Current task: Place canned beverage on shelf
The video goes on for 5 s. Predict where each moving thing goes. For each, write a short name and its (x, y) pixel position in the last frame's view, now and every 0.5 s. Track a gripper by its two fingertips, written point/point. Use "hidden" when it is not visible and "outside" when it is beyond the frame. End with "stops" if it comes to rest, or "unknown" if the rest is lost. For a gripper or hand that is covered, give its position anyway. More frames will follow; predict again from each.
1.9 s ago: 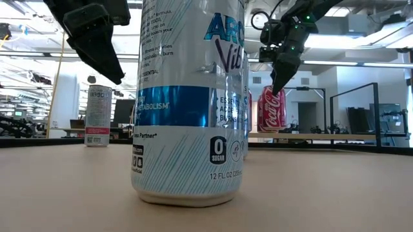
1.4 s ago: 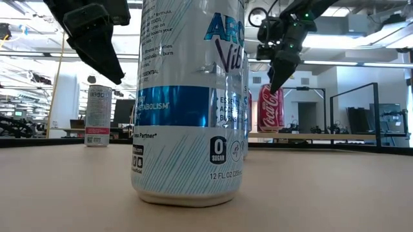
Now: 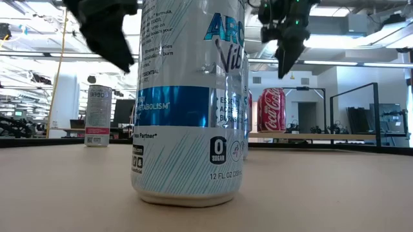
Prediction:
white and pink Celsius can: (98, 116) (98, 116) (98, 116) (98, 116) (99, 116) (115, 107) (138, 93) hidden hidden hidden hidden
robot's left gripper: (130, 70)/(133, 63) (96, 59)/(112, 62) (91, 66)/(108, 70) (95, 85)/(112, 89) (95, 99)/(112, 101) (105, 102)/(114, 100) (160, 47)/(155, 37) (176, 11)/(170, 2) (177, 10)/(172, 3) (177, 12)/outside (168, 29)/(182, 10)
robot's right gripper: (284, 74)/(281, 79) (306, 25)/(295, 42) (342, 22)/(319, 45) (344, 22)/(318, 45) (337, 18)/(312, 41) (332, 16)/(307, 38) outside/(254, 15) (217, 9)/(209, 34) (186, 24)/(182, 45) (196, 46)/(195, 54) (193, 51)/(199, 47)

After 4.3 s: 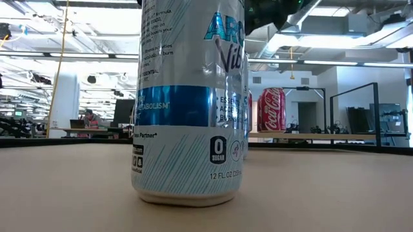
white and pink Celsius can: hidden hidden hidden hidden hidden (127, 89) (101, 96) (85, 107) (82, 109) stops
robot's left gripper: (177, 10)/(172, 2) (172, 21)/(183, 1) (168, 30)/(182, 11) (172, 25)/(180, 13) (170, 28)/(179, 16) (145, 58)/(151, 48) (97, 74)/(100, 67) (82, 81)/(87, 75) (89, 82)/(94, 76) (133, 54)/(141, 52) (85, 49)/(102, 58)
robot's right gripper: (190, 39)/(187, 51) (192, 52)/(196, 51) (196, 52)/(202, 47) (196, 52)/(202, 46) (198, 56)/(204, 47) (238, 46)/(237, 39) (239, 37)/(238, 37) (239, 37)/(238, 37) (238, 36)/(237, 36) outside/(207, 12) (118, 24)/(126, 40)

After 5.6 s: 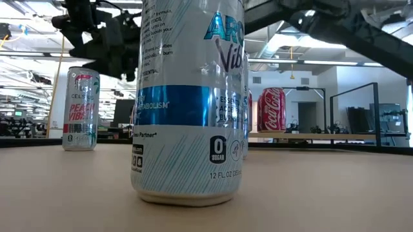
white and pink Celsius can: (81, 109) (81, 109) (81, 109) (89, 99) (102, 83) (116, 67) hidden hidden (294, 53) (294, 99) (292, 109)
robot's right gripper: (75, 50)/(87, 65) (75, 55)/(90, 68) (78, 64)/(93, 75) (77, 67)/(91, 77) (80, 69)/(90, 76) (113, 28)/(120, 38) outside outside (289, 42)/(292, 48) (285, 75)/(290, 79) (282, 87)/(287, 90)

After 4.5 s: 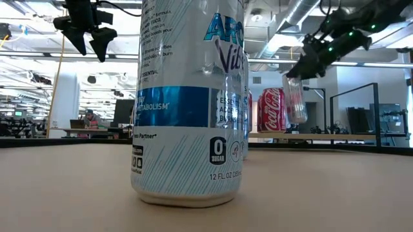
white and pink Celsius can: (294, 99) (292, 109) stops
robot's left gripper: (87, 54)/(103, 61) (87, 54)/(103, 61) (87, 54)/(103, 61) (87, 54)/(103, 61) (87, 54)/(103, 61) (99, 57)/(116, 58) (144, 34)/(144, 11) (162, 9)/outside (166, 43)/(145, 13) (184, 61)/(174, 43) (184, 66)/(173, 48)
robot's right gripper: (285, 75)/(290, 79) (282, 87)/(287, 90) (282, 87)/(288, 91) (283, 75)/(289, 80) (275, 18)/(274, 31) outside/(263, 2) outside outside outside/(334, 1) outside/(320, 17) outside/(382, 26)

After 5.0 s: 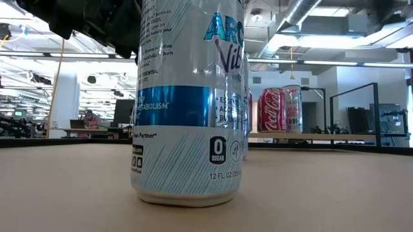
white and pink Celsius can: hidden hidden hidden hidden hidden hidden hidden (368, 76) (316, 92) (315, 99) (311, 104)
robot's left gripper: (184, 66)/(173, 48) (185, 63)/(172, 47) (184, 63)/(171, 45) (183, 66)/(170, 48) (183, 65)/(169, 48) (183, 65)/(169, 47) (183, 65)/(169, 47) (182, 67)/(167, 50) (183, 72)/(171, 57) (190, 69)/(185, 54) (193, 68)/(189, 55)
robot's right gripper: outside/(382, 26) outside outside outside outside outside outside (369, 31)/(366, 42) (324, 60)/(324, 63) (322, 75)/(323, 76) (315, 77)/(317, 78)

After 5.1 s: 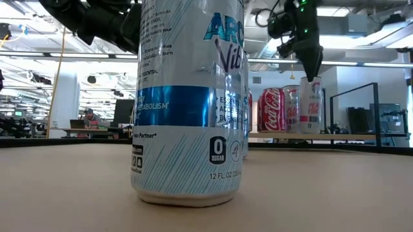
robot's left gripper: (193, 69)/(188, 57) (191, 73)/(186, 62) (190, 74)/(185, 62) (189, 76)/(184, 65) (189, 75)/(184, 65) (189, 77)/(183, 66) (188, 77)/(183, 67) (188, 78)/(180, 66) stops
robot's right gripper: (313, 81)/(316, 81) (306, 78)/(309, 79) (306, 77)/(309, 79) (309, 81)/(312, 82) (308, 81)/(312, 83) (309, 77)/(314, 78) (292, 29)/(292, 44) (243, 4)/(236, 26) (222, 50)/(220, 64) (226, 68)/(224, 76) (228, 69)/(225, 76)

